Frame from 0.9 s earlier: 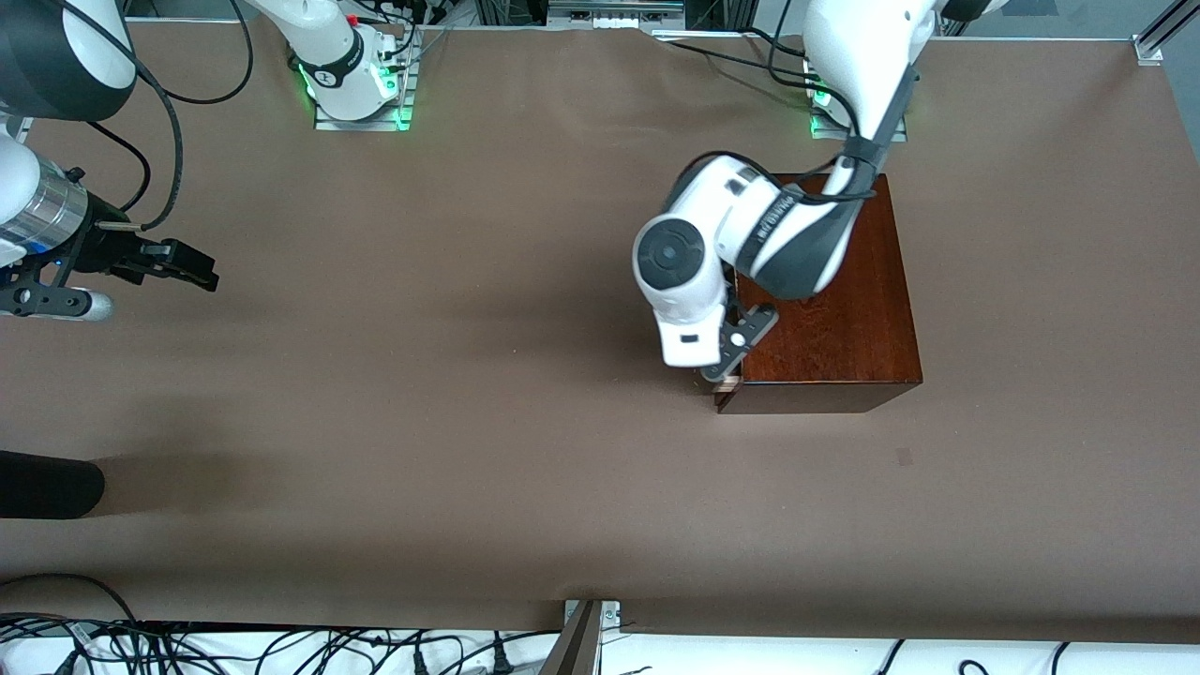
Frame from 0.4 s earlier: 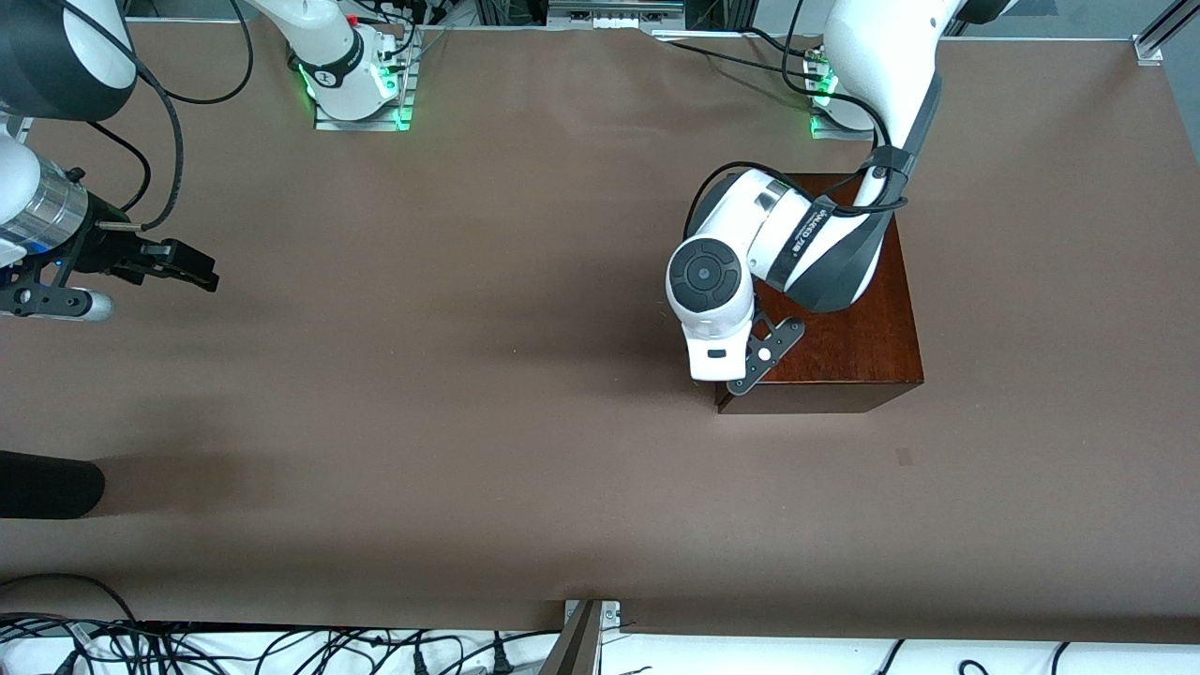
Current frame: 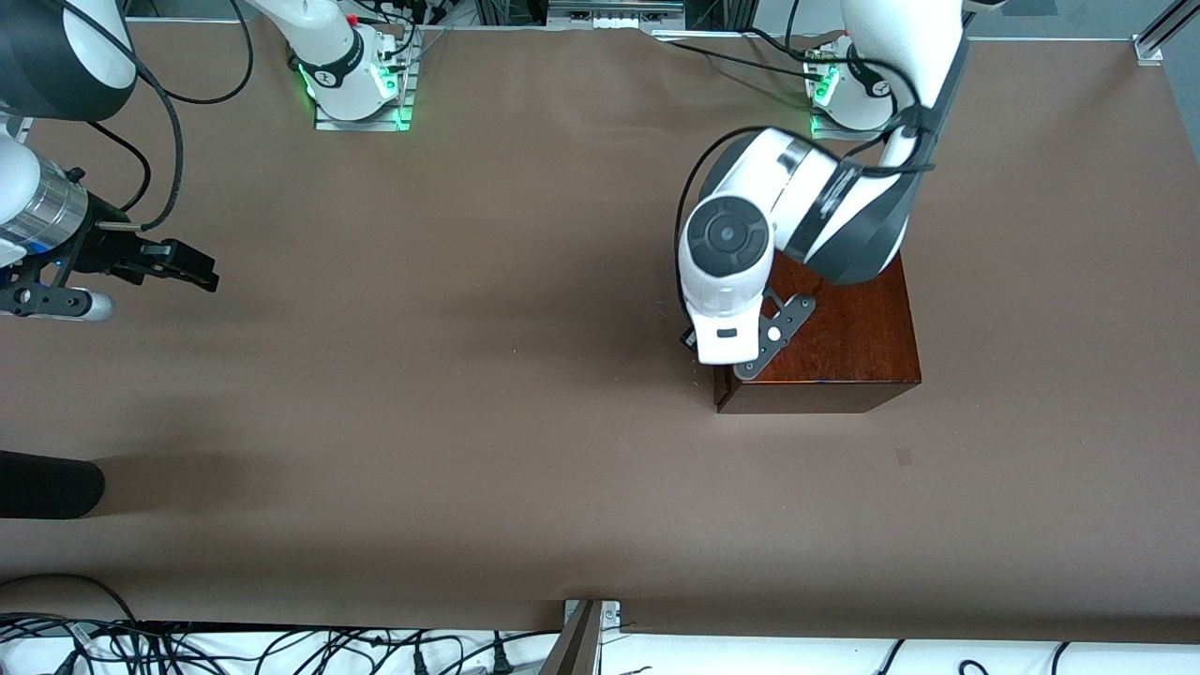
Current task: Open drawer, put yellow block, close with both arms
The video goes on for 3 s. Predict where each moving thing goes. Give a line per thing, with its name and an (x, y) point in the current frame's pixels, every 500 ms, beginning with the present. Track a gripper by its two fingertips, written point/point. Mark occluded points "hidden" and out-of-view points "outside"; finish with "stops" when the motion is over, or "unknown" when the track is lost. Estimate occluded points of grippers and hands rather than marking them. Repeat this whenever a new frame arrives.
robot's left gripper: (712, 329)/(721, 318) (731, 343)/(778, 305) (848, 373)/(906, 336) (938, 348)/(1008, 325) (949, 305)/(1021, 293) (986, 302)/(1063, 299) (1009, 308)/(1086, 303)

